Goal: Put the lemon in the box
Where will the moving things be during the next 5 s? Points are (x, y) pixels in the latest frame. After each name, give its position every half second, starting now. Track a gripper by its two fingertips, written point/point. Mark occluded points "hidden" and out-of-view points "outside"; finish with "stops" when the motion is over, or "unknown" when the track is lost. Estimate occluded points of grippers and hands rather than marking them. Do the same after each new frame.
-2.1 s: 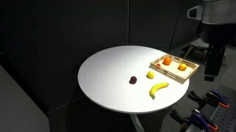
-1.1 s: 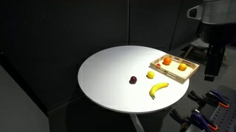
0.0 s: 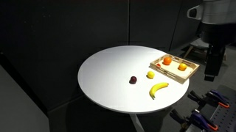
gripper: (213, 63)/(209, 79) (212, 63)/(208, 79) (203, 62)/(197, 75) (185, 62)/(177, 71) (170, 62)/(161, 69) (164, 66)/(154, 72) (161, 70)/(151, 76) (158, 67)/(149, 72) (158, 64)/(149, 69) (158, 64)/(149, 69) (156, 63)/(147, 68)

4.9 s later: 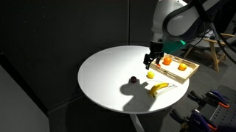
gripper: (157, 64)/(148, 69) (152, 63)/(143, 67) (149, 66)/(140, 70) (147, 69)/(139, 73) (147, 71)/(138, 76) (147, 70)/(139, 74) (151, 68)/(141, 70) (156, 65)/(145, 67) (159, 67)/(148, 68) (159, 68)/(148, 69) (159, 69)/(148, 70)

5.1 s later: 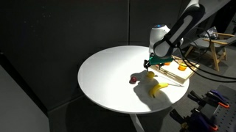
yellow lemon: (150, 75) (151, 75) (152, 75) (153, 75) (152, 72) (151, 65) (154, 59) (160, 54) (162, 51) stops
gripper: (159, 69)/(148, 70) (159, 71)/(148, 72) (159, 72)/(149, 73) (157, 73)/(150, 74) (155, 71)/(148, 72) (153, 64)/(146, 65) (157, 58)/(150, 58) (164, 54)/(157, 53) (166, 51)/(158, 51) stops

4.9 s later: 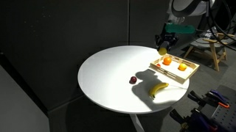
yellow lemon: (163, 51) (165, 47) (167, 48) (170, 50) (172, 52) (174, 54) (174, 58) (170, 64) (166, 66) (165, 66) (167, 67)
gripper: (166, 51)/(159, 51) (169, 48)/(162, 47) (172, 48)/(164, 47) (174, 51)/(166, 50) (177, 52)/(169, 51) (178, 55)/(171, 54) (179, 56)/(172, 56) (182, 56)/(170, 55) (182, 55)/(170, 55) (182, 52)/(170, 53) (181, 51)/(169, 52)

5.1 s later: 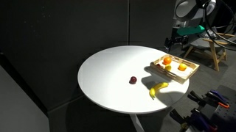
gripper: (181, 51)/(169, 52) (179, 49)/(168, 51) (177, 49)/(166, 51) (178, 48)/(168, 50) (179, 48)/(168, 51) (177, 50)/(167, 52) (175, 52)/(166, 56) (181, 51)/(173, 55) (188, 50)/(180, 54) stops

